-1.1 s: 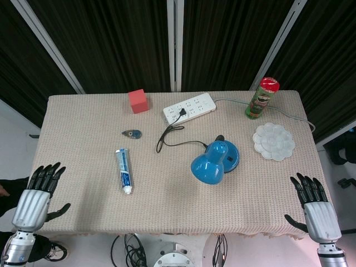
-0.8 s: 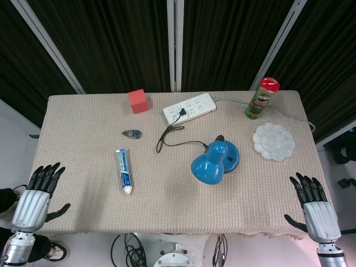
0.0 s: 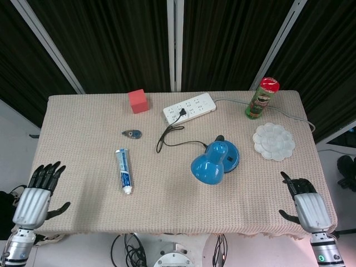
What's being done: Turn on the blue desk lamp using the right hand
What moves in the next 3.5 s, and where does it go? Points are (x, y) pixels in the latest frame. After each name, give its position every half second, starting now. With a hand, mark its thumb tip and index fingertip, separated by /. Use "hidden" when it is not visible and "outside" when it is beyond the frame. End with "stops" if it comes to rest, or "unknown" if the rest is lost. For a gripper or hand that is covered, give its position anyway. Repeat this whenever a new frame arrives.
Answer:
right hand: (279, 211)/(281, 172) (266, 190)/(259, 163) (249, 180)/(241, 158) (241, 181)/(229, 159) (241, 181)/(229, 159) (241, 183)/(229, 159) (245, 183)/(234, 158) (259, 183)/(256, 154)

